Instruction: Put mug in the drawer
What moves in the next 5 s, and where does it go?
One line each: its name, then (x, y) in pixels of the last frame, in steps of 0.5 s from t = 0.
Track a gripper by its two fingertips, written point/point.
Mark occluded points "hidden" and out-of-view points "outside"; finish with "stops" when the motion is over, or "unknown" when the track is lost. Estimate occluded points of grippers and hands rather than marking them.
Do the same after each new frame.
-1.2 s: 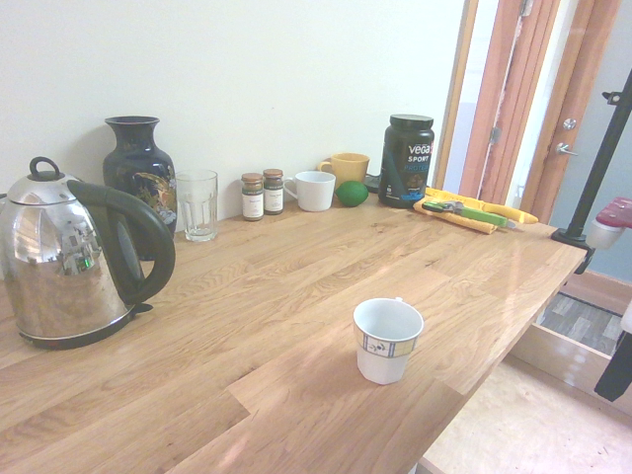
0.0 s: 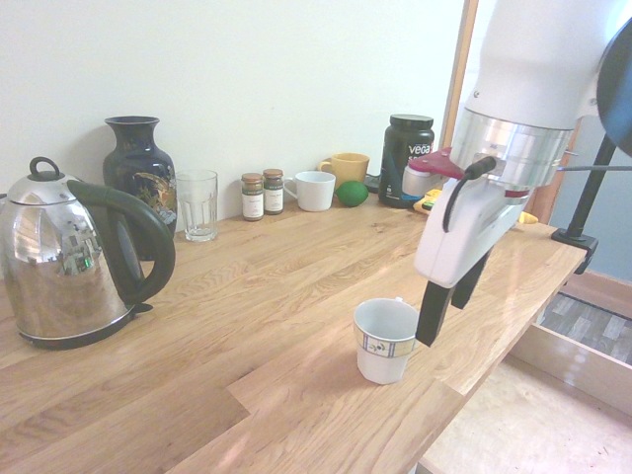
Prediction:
white mug with patterned rim: (386, 340) (386, 340) (385, 337) (382, 332) (381, 330) (381, 331) (383, 329) (385, 324) (388, 316) (460, 306) (531, 297)
robot gripper: (425, 344)/(458, 306) (359, 338)/(399, 304) (339, 362)/(381, 323) (337, 373)/(380, 330) (343, 369)/(378, 332) (353, 364)/(373, 337) (359, 361)/(372, 341) (364, 353)/(374, 336) (366, 333)/(377, 318) (443, 323)/(453, 310) (520, 313)/(529, 302)

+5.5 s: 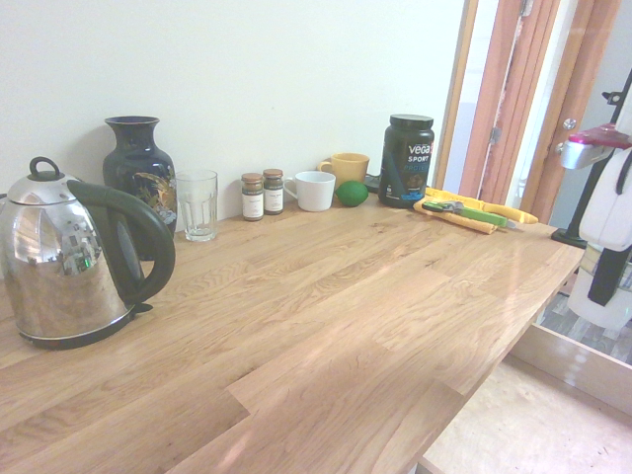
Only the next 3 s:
white mug with patterned rim: (602, 287) (612, 347) (622, 406) (614, 450) (607, 463) (598, 462) (590, 459)
robot gripper: (597, 303)/(605, 293) (610, 365)/(617, 354) (623, 427)/(630, 415) (600, 472)/(609, 471) (581, 472)/(591, 472) (571, 472)/(581, 471) (564, 472)/(575, 468)

